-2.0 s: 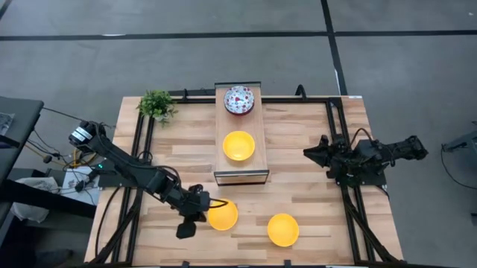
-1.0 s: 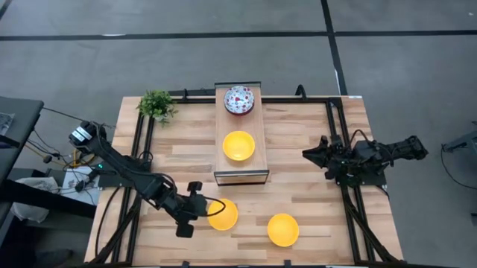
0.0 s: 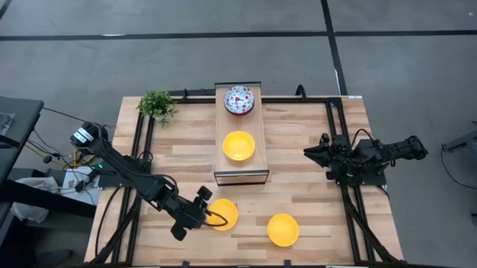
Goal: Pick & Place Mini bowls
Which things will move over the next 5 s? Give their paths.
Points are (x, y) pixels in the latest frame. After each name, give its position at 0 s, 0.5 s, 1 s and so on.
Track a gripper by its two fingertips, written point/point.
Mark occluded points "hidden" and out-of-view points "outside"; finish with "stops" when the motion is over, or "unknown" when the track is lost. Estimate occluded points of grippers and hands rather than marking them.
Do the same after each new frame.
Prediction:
yellow mini bowl: (222, 214) (222, 214) (223, 214) (224, 214) (224, 214) (225, 206) (224, 162) (229, 151) (235, 141) (239, 137) (239, 141)
robot's left gripper: (211, 216)/(207, 223) (213, 222)/(207, 227) (215, 222)/(210, 227) (214, 225)/(211, 227) (214, 225)/(213, 225) (216, 220)/(216, 220) (221, 180)/(221, 180) (239, 145)/(239, 145) (240, 143)/(240, 143) (238, 152)/(238, 152) (238, 156)/(238, 156)

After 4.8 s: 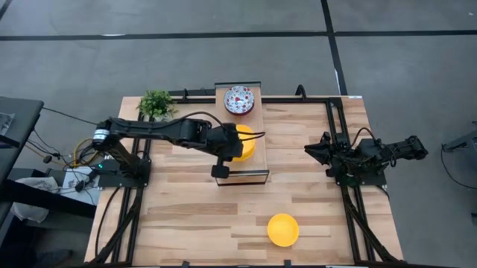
robot's left gripper: (238, 155)/(238, 155) (238, 156)/(238, 156) (238, 154)/(238, 157) (241, 151)/(240, 156) (241, 150)/(241, 156) (242, 146)/(242, 152) (242, 165)/(240, 172) (203, 155)/(202, 161) (189, 160)/(188, 165) (193, 168)/(192, 172) (193, 170)/(192, 174)
robot's right gripper: (305, 149)/(305, 147) (305, 149)/(305, 147) (305, 149)/(305, 147) (305, 149)/(305, 147) (305, 149)/(305, 147) (305, 149)/(305, 147) (305, 149)/(305, 147) (316, 146)/(314, 143) (300, 172)/(298, 169) (295, 204)/(296, 201) (292, 217)/(294, 213)

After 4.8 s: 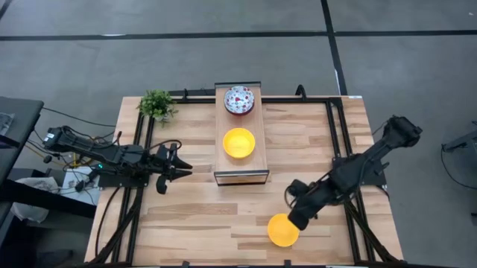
yellow mini bowl: (283, 230) (283, 230) (283, 230) (283, 230) (283, 230) (284, 232) (278, 222) (262, 188) (243, 150) (241, 133) (241, 135)
robot's right gripper: (294, 214)/(295, 212) (292, 220)/(295, 214) (293, 224)/(296, 218) (291, 223)/(294, 218) (291, 222)/(293, 219) (293, 219)/(293, 219) (284, 214)/(284, 214) (279, 167)/(279, 167) (252, 140)/(252, 140) (249, 122)/(249, 122) (250, 126)/(250, 126)

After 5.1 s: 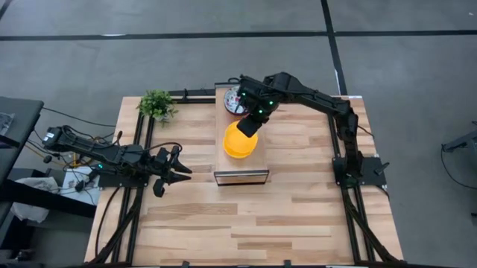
robot's left gripper: (193, 173)/(191, 178) (193, 173)/(191, 178) (193, 173)/(191, 178) (193, 173)/(191, 178) (192, 175)/(190, 180) (192, 178)/(189, 182) (192, 177)/(189, 182) (192, 177)/(189, 182) (192, 174)/(190, 179) (193, 169)/(191, 174) (186, 159)/(185, 164)
robot's right gripper: (250, 127)/(250, 127) (248, 129)/(248, 129) (248, 131)/(248, 130) (247, 130)/(249, 127) (253, 129)/(254, 126) (267, 123)/(268, 119) (279, 143)/(280, 139) (293, 152)/(294, 149) (298, 156)/(299, 153) (297, 158)/(297, 155) (303, 153)/(303, 151)

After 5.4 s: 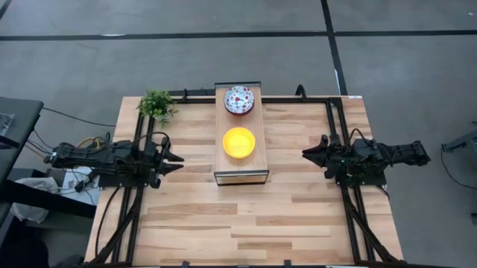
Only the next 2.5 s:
robot's right gripper: (303, 154)/(302, 152) (304, 145)/(304, 141) (299, 152)/(300, 148) (298, 157)/(298, 153) stops

